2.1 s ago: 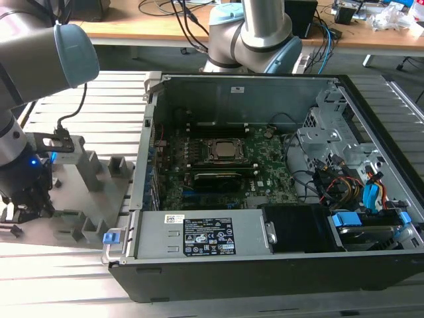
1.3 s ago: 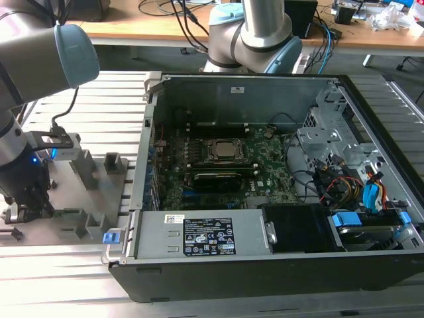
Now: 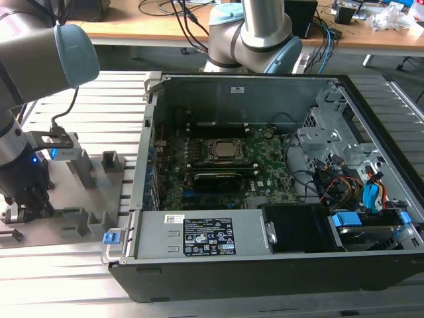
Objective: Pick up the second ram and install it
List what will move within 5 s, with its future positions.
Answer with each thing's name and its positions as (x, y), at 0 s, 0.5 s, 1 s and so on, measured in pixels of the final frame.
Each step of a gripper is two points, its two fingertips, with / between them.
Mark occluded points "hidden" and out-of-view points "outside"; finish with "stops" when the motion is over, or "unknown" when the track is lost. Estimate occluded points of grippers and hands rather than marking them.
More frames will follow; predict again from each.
green RAM stick: (46, 213) (46, 213) (45, 213) (44, 212) (41, 209) (39, 206) (37, 203) (35, 200) (33, 197) (30, 194) (28, 190)
gripper: (45, 221)/(44, 223) (45, 221)/(44, 223) (45, 221)/(44, 223) (43, 219)/(42, 221) (41, 216)/(40, 218) (39, 213)/(38, 215) (36, 209)/(36, 211) (35, 207)/(34, 209) (32, 204)/(32, 206) (29, 200)/(29, 202) (27, 196)/(26, 198)

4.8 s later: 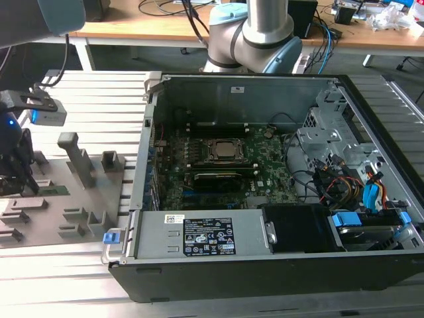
green RAM stick: (29, 191) (27, 188) (24, 185) (22, 182) (19, 179) (17, 177) (15, 174) (12, 171) (9, 169) (7, 166) (4, 163)
gripper: (28, 198)/(28, 200) (26, 195)/(25, 197) (24, 192)/(23, 194) (21, 189)/(21, 191) (19, 186)/(19, 188) (17, 184)/(17, 186) (15, 181)/(14, 183) (13, 178)/(12, 180) (11, 176)/(10, 178) (9, 173)/(8, 175) (6, 170)/(5, 172)

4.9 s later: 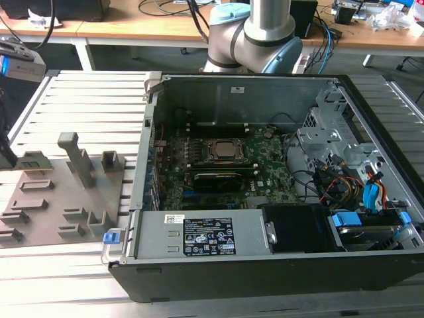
green RAM stick: (5, 164) (2, 160) (0, 153) (0, 141) (0, 138) (2, 135) (18, 135) (36, 134) (52, 134) (69, 134) (94, 134)
gripper: (7, 171)/(6, 173) (4, 167)/(3, 169) (0, 161)/outside outside outside (1, 142)/(0, 144) (23, 140)/(22, 142) (46, 139)/(46, 141) (60, 139)/(60, 141) (80, 139)/(79, 141) (106, 138)/(105, 140)

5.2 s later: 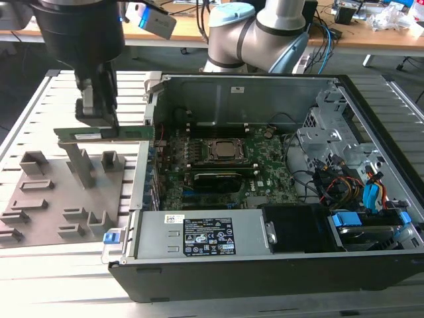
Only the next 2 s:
green RAM stick: (104, 134) (121, 134) (139, 133) (156, 133) (174, 133)
gripper: (111, 138)/(111, 140) (127, 137)/(127, 139) (148, 137)/(148, 139) (165, 136)/(165, 138) (181, 136)/(181, 138)

